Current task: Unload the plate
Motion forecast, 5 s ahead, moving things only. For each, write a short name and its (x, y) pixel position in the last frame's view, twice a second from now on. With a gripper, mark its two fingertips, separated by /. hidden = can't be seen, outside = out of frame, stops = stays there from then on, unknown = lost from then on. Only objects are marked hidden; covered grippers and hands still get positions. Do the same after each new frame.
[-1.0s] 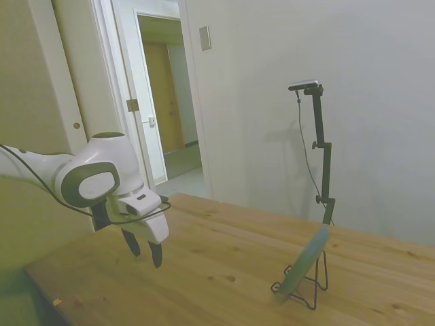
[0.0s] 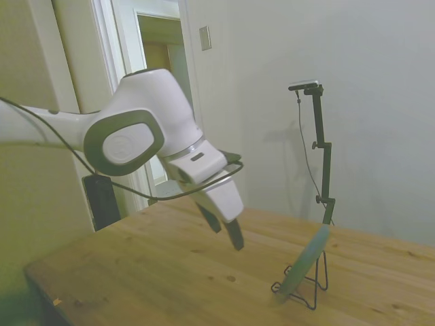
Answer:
green plate: (303, 264) (303, 264) (303, 264) (303, 264) (303, 264) (303, 264) (303, 264) (303, 264) (301, 254) (289, 231) (266, 203)
black wire plate stand: (302, 282) (302, 282) (302, 282) (302, 282) (302, 282) (302, 282) (302, 282) (302, 282) (296, 276) (292, 274) (292, 276)
gripper: (245, 245)/(224, 229) (294, 231)/(269, 216) (296, 233)/(270, 223) (327, 233)/(298, 228) (334, 235)/(305, 231) (339, 242)/(309, 238) (338, 241)/(310, 237) (331, 242)/(315, 240) (324, 241)/(322, 241) (320, 227)/(320, 227) (282, 192)/(282, 192)

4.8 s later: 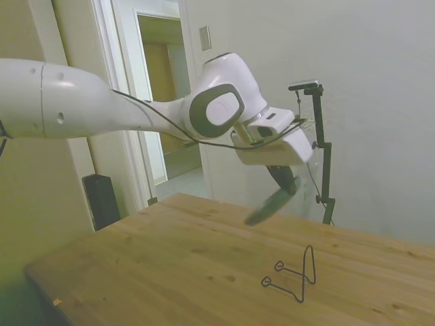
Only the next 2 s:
green plate: (274, 202) (250, 208) (252, 228) (254, 236) (255, 237)
gripper: (294, 193)/(294, 193) (269, 212)/(269, 212) (270, 234)/(270, 234) (273, 241)/(271, 239) (265, 213)/(258, 208)

